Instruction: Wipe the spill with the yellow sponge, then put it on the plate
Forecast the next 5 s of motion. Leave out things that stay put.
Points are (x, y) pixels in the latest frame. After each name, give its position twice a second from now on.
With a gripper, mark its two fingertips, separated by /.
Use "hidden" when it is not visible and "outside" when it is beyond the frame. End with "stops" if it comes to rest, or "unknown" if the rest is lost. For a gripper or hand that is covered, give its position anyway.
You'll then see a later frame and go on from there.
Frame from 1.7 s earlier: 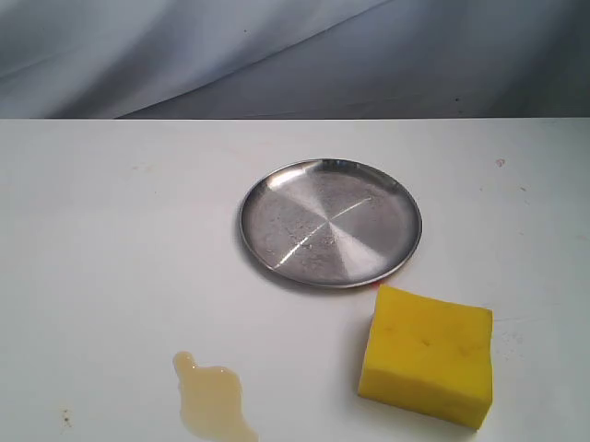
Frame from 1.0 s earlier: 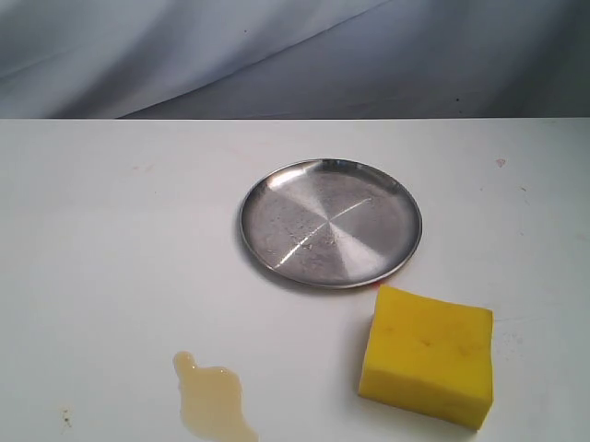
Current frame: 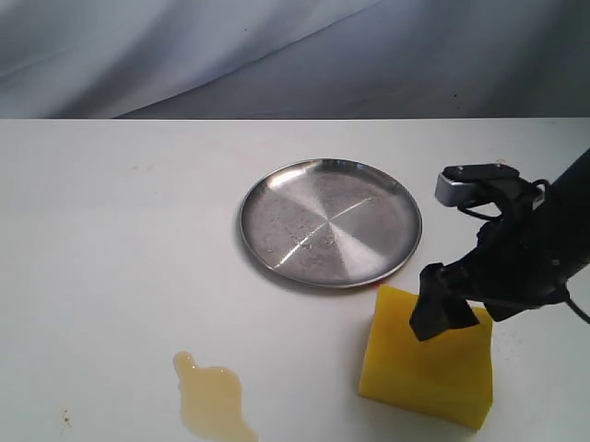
yellow sponge: (427, 355) (440, 355) (454, 354) (420, 359) (316, 374) (212, 389) (244, 390) (276, 390) (312, 377) (248, 381) (227, 401)
robot's right gripper: (416, 331)/(485, 315) (403, 361)/(471, 358) (424, 366)/(465, 365) (432, 323)/(469, 311) (280, 341)/(309, 320) (192, 388)/(216, 363) (201, 402)/(217, 383) (273, 388)/(285, 369) (359, 368)/(372, 353) (233, 375)/(246, 359) (178, 427)/(192, 407)

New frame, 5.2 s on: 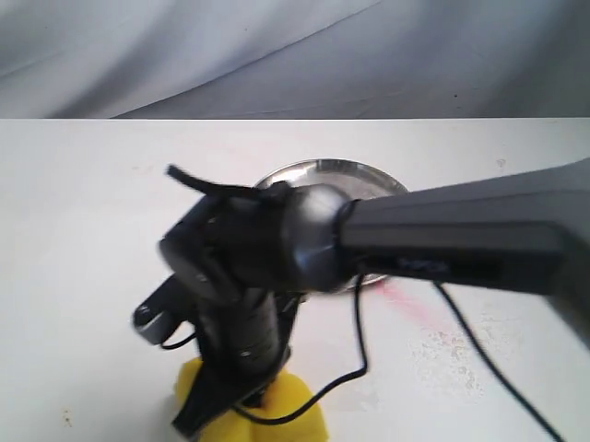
yellow sponge: (251, 407) (357, 380) (311, 363) (237, 410) (496, 366) (364, 147) (336, 178) (317, 211) (313, 217) stops
robot's right gripper: (247, 411)/(260, 394) (473, 368)/(487, 358) (294, 364)/(307, 352) (231, 412)/(243, 396) (485, 363)/(497, 351) (363, 147)/(377, 142) (327, 179)/(350, 171) (315, 183)/(368, 165) (368, 124)/(368, 124) (445, 135)/(445, 135) outside

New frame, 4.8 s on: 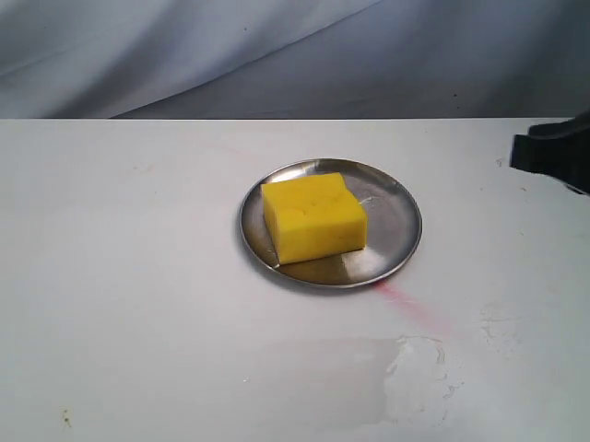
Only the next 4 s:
robot's right gripper: (535, 137)/(535, 137) outside outside outside outside stops

